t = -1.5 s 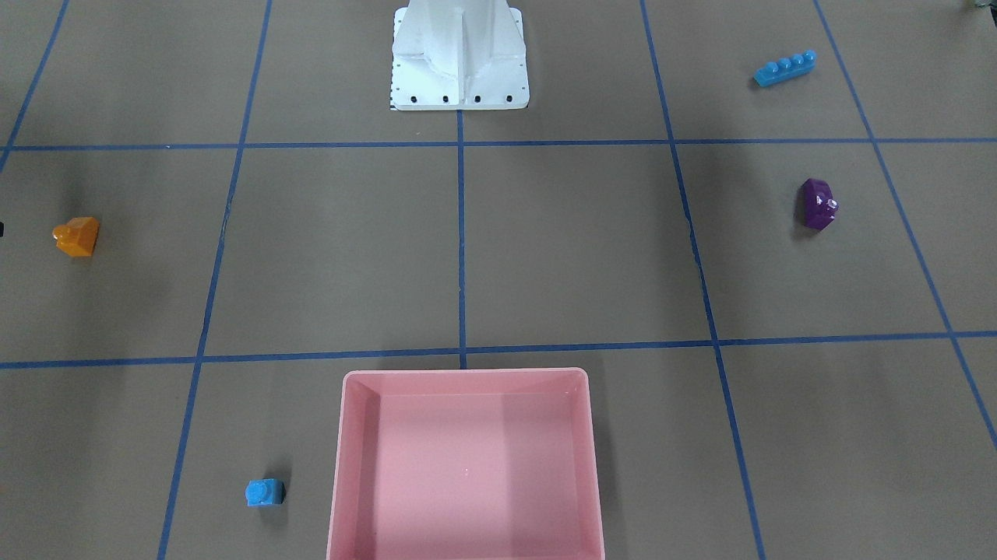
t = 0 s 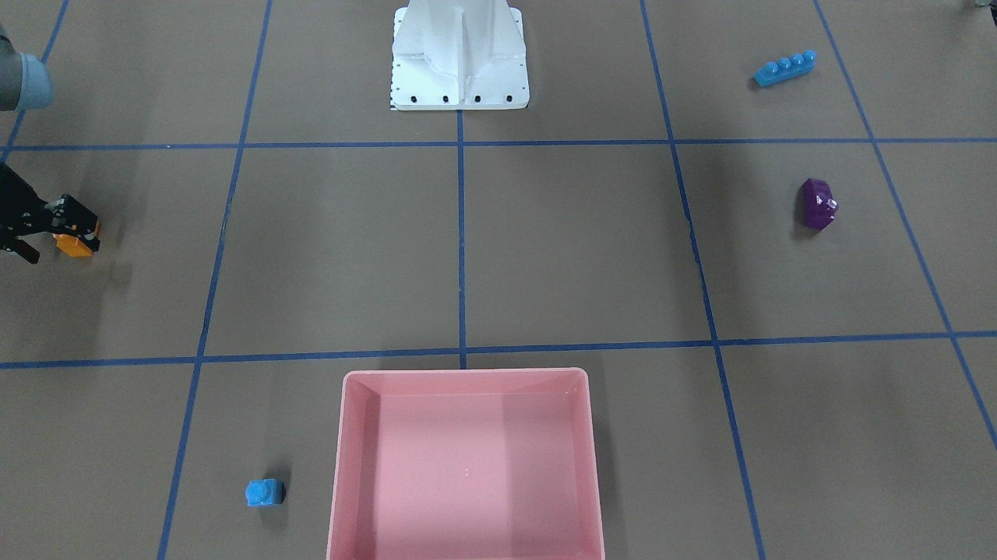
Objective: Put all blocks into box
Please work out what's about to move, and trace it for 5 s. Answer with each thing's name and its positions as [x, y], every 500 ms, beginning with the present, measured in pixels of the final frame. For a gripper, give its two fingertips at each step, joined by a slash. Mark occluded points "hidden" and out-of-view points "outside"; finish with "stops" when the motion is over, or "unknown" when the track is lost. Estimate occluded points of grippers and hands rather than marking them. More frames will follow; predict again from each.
orange block: [76, 236] [80, 235] [84, 234] [112, 247] [169, 275] [243, 318] [333, 383] [388, 423] [413, 442] [438, 460] [438, 460]
robot's left gripper: outside outside outside outside outside outside/[994, 219] outside/[991, 220] outside/[991, 220] outside/[987, 228] [988, 256]/[929, 243] [914, 244]/[862, 236]
robot's right gripper: [95, 251]/[39, 262] [100, 248]/[47, 258] [109, 246]/[72, 254] [100, 233]/[79, 237] [164, 272]/[142, 277] [263, 321]/[238, 327] [362, 386]/[335, 388] [414, 438]/[388, 440] [449, 443]/[383, 444] [403, 415]/[326, 421] [271, 387]/[191, 402]

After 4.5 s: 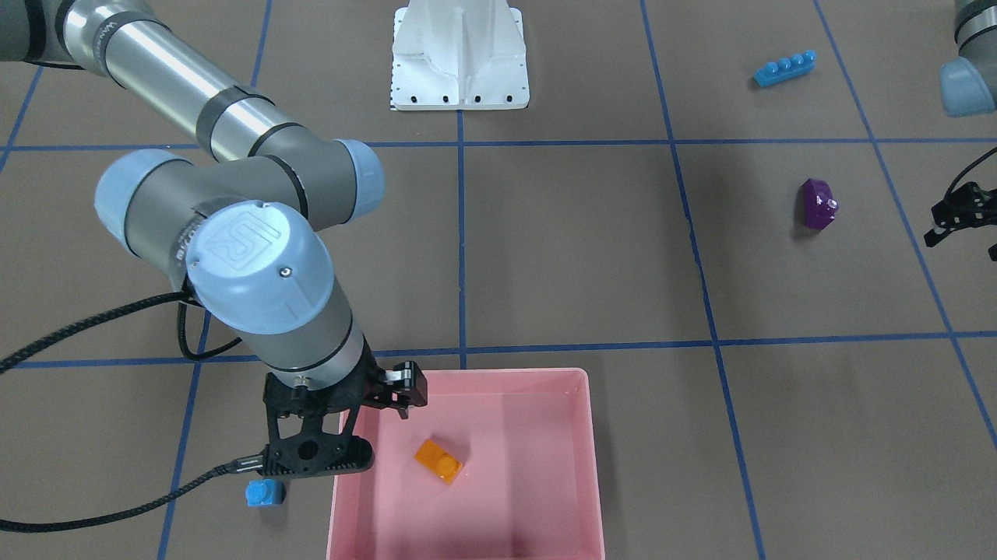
purple curved block: [818, 204] [818, 204] [818, 204] [817, 204] [815, 204] [812, 204] [761, 247] [697, 302] [606, 383] [517, 464] [506, 468]
robot's left gripper: [990, 257]/[930, 243] [915, 244]/[863, 236] [867, 226]/[817, 214] [840, 216]/[809, 208] [834, 215]/[807, 208] [823, 214]/[805, 209] [790, 242]/[771, 238] [706, 316]/[682, 315] [592, 423]/[565, 430] [568, 428]/[508, 442] [718, 371]/[641, 366]
robot's right gripper: [405, 416]/[328, 422] [273, 387]/[193, 402] [223, 370]/[142, 389] [219, 367]/[139, 386] [218, 367]/[138, 385] [212, 367]/[133, 385] [203, 371]/[123, 389] [193, 391]/[115, 410] [189, 440]/[116, 460] [197, 465]/[123, 483] [249, 482]/[176, 492]

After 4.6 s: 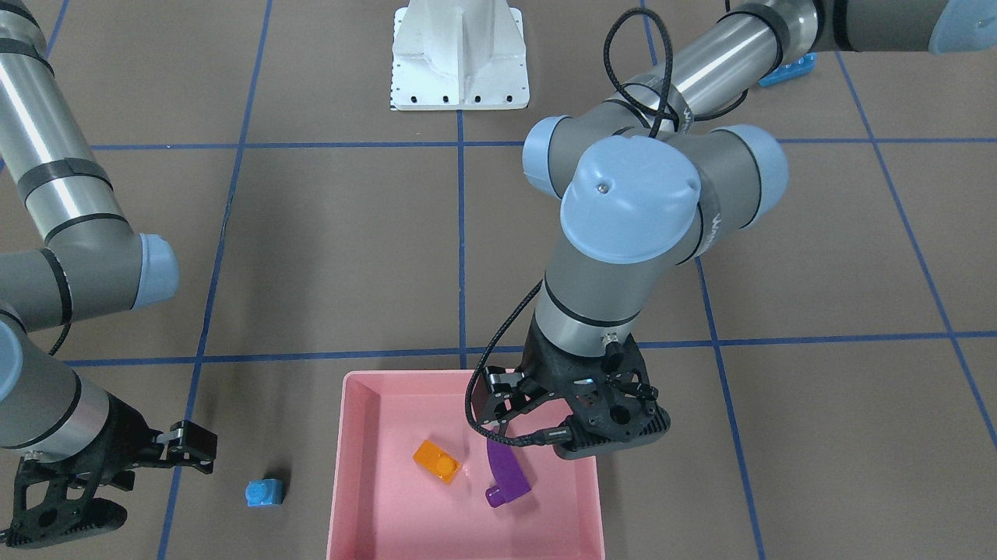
small blue block: [263, 493] [263, 493] [260, 495] [255, 497] [250, 501] [237, 532] [282, 531] [331, 528] [372, 526] stops
robot's left gripper: [580, 417]/[509, 429] [785, 349]/[709, 338] [879, 286]/[809, 267] [883, 280]/[813, 261] [883, 279]/[814, 261] [885, 276]/[816, 259] [886, 270]/[818, 253] [889, 260]/[821, 243] [902, 206]/[839, 192] [906, 157]/[849, 143] [881, 129]/[829, 113]
robot's right gripper: [207, 468]/[133, 485] [259, 485]/[187, 494] [281, 486]/[218, 494] [287, 485]/[236, 492] [263, 498]/[237, 501] [250, 526]/[220, 525] [383, 492]/[353, 488] [420, 459]/[350, 451] [356, 398]/[272, 400] [237, 316]/[158, 326] [165, 237]/[88, 248]

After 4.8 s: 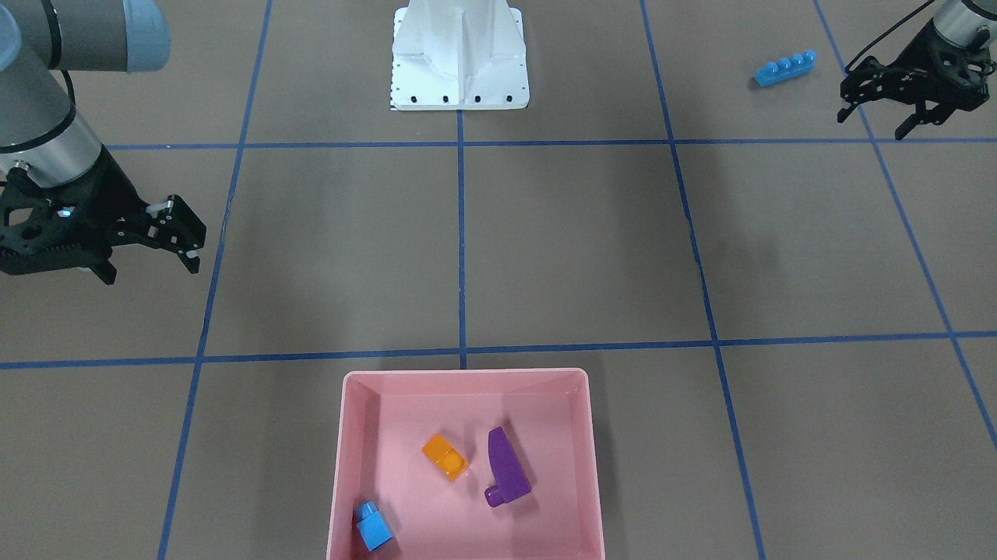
long blue block: [785, 68] [785, 68] [785, 68] [785, 68] [785, 68] [784, 69] [781, 69] [778, 70] [770, 69] [755, 67] [710, 88]
robot's left gripper: [895, 138]/[841, 123] [868, 113]/[819, 94] [856, 91]/[813, 68] [824, 86]/[784, 64] [813, 79]/[775, 57] [801, 71]/[771, 52] [796, 70]/[774, 57] [793, 73]/[772, 60] [788, 73]/[774, 64] [764, 71]/[749, 63] [720, 87]/[704, 81]
robot's right gripper: [197, 273]/[119, 284] [117, 200]/[39, 210] [29, 152]/outside outside outside outside outside outside outside outside outside

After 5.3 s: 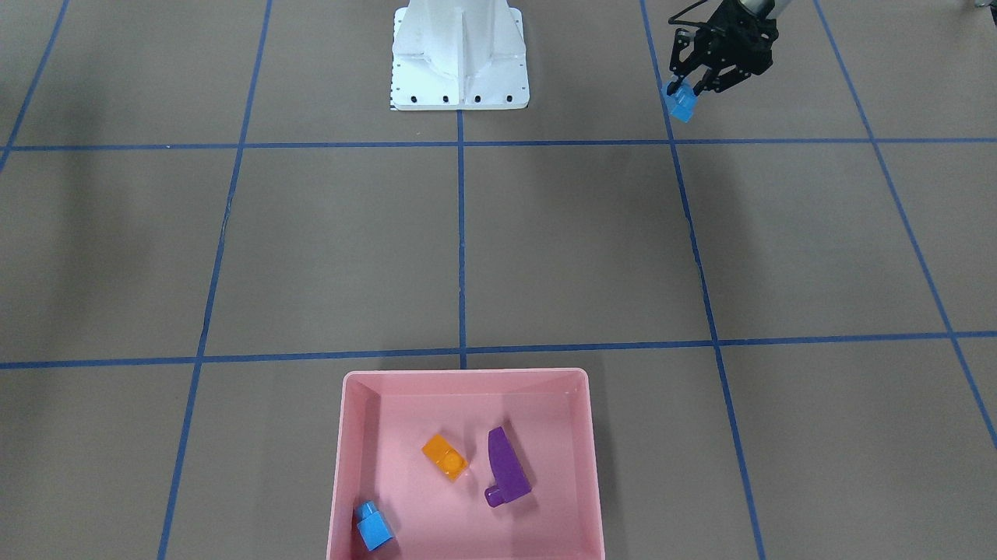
long blue block: [681, 101] [609, 155] [558, 232] [554, 361] [554, 452] [560, 471] [564, 482] stops
robot's left gripper: [682, 106]/[666, 98] [610, 140]/[591, 132] [557, 234]/[534, 229] [541, 365]/[514, 367] [559, 448]/[532, 454] [581, 431]/[514, 441] [662, 360]/[595, 357] [784, 260]/[723, 243] [940, 236]/[877, 211] outside outside

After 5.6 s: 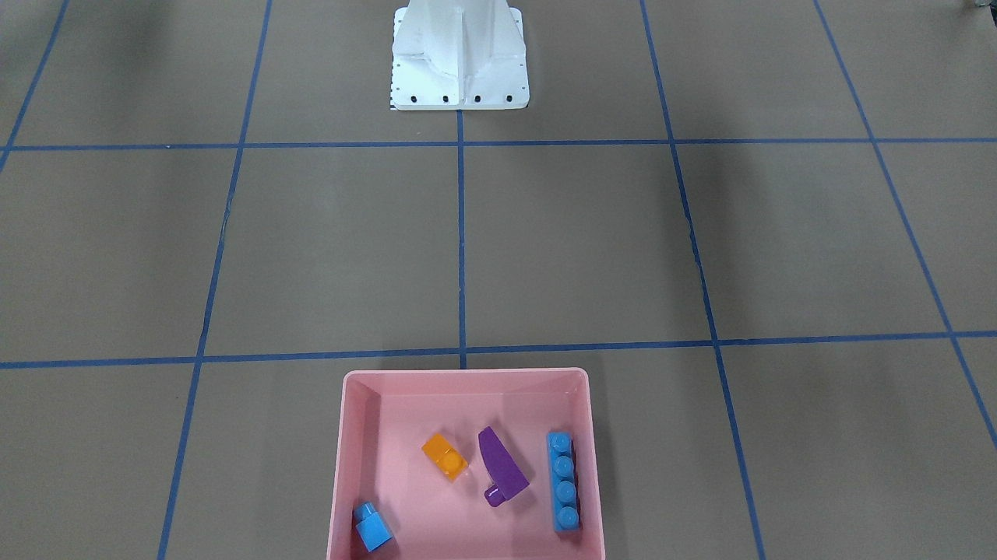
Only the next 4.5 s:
green block: hidden hidden hidden hidden hidden hidden hidden hidden [126, 325] [262, 367]
robot's right gripper: outside outside outside outside outside outside outside outside [108, 329]/[79, 329] [269, 378]/[240, 376]

